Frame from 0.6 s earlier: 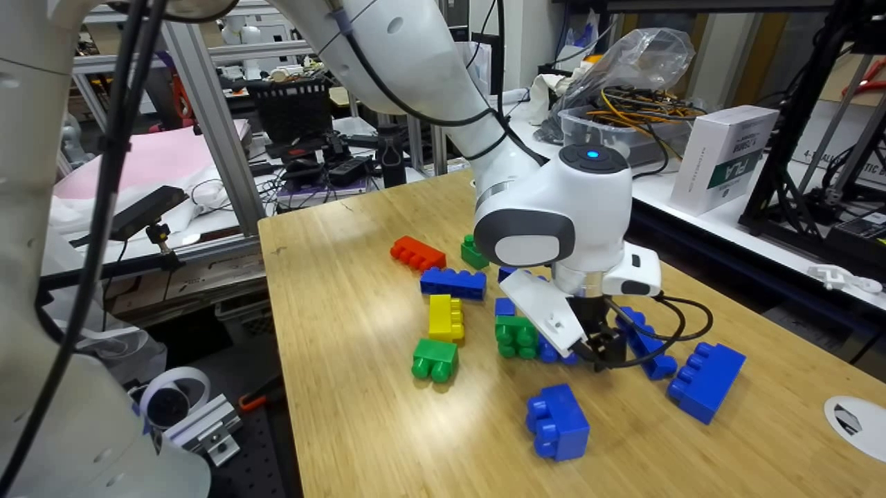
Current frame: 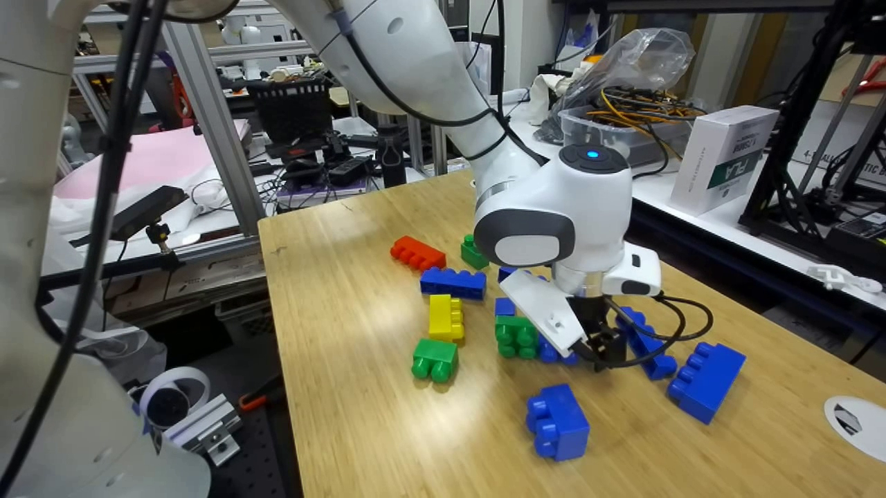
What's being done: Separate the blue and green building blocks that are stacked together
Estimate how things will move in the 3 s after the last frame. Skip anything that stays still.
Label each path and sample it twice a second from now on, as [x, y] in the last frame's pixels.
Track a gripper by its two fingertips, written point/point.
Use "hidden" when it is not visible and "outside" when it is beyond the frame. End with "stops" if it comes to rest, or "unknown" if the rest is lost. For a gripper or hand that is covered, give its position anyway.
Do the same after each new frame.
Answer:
gripper: [600, 367]/[563, 331] [600, 366]/[562, 331] [575, 347]/[538, 314] [574, 350]/[537, 316] [620, 301]/[573, 273] [603, 259]/[556, 233] [578, 244]/[531, 220]

